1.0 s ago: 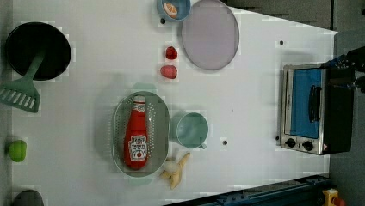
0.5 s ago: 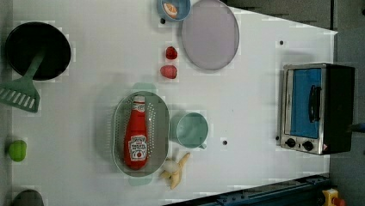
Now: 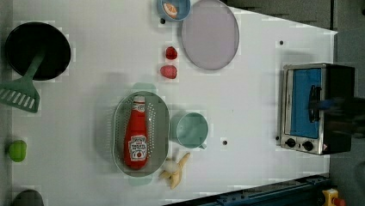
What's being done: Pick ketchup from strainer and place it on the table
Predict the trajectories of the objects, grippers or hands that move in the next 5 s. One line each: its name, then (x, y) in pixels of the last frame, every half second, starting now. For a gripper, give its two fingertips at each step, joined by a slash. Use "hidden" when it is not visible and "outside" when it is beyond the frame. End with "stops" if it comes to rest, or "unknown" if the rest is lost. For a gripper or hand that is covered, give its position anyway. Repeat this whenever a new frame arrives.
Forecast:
red ketchup bottle: (136, 135) (136, 135) (136, 135) (136, 135) (136, 134) (138, 131) (152, 126) (198, 106) (243, 86) (282, 95) (266, 100)
black robot gripper: (307, 106)/(324, 125) (202, 129)/(217, 131) (164, 135)/(181, 137) (130, 141)/(149, 142) (123, 142)/(147, 142) (125, 139)/(146, 140) (140, 135)/(160, 136) (185, 113)/(205, 116) (231, 91)/(249, 97) (271, 96)/(288, 103) (256, 100)/(271, 107)

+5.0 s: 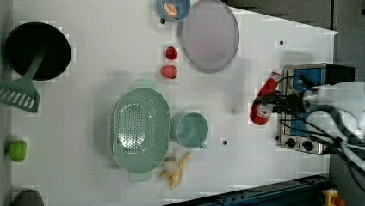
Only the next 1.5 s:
red ketchup bottle: (265, 100) (255, 103) (245, 105) (240, 106)
black robot gripper: (254, 101)/(269, 107) (263, 98)/(279, 107) (271, 96)/(289, 107) (275, 94)/(294, 106)

